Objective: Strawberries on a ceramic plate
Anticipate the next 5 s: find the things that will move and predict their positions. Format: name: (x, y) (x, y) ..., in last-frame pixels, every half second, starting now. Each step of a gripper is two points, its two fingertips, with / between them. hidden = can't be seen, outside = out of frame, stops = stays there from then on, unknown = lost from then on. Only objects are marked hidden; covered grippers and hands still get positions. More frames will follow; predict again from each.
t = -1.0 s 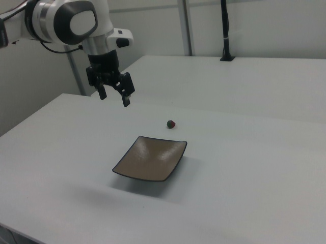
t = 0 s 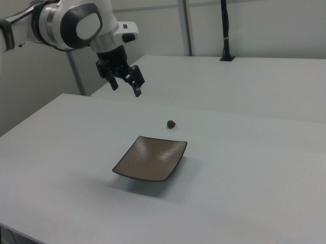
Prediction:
gripper: (139, 95)/(118, 89) (152, 94)/(132, 89) (166, 98)/(147, 93) (177, 102)/(158, 97) (175, 108)/(157, 104) (179, 112)/(161, 108) (183, 119)/(166, 116) (182, 122)/(168, 120) (181, 123)/(169, 122) (177, 123)/(172, 123) (178, 121)/(172, 121)

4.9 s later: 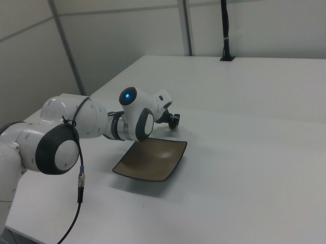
small red strawberry: (172, 125) (170, 110) (162, 110) (149, 118) (145, 130) (148, 146) (150, 159) (150, 161) stops
gripper: (177, 123)/(172, 123) (177, 107)/(172, 107) (167, 102)/(161, 101) (154, 113)/(148, 112) (148, 134)/(141, 133) (148, 153)/(141, 152) (156, 161)/(150, 159) (162, 157)/(145, 154) (146, 117)/(127, 112) (118, 98)/(97, 93) (115, 97)/(94, 92)

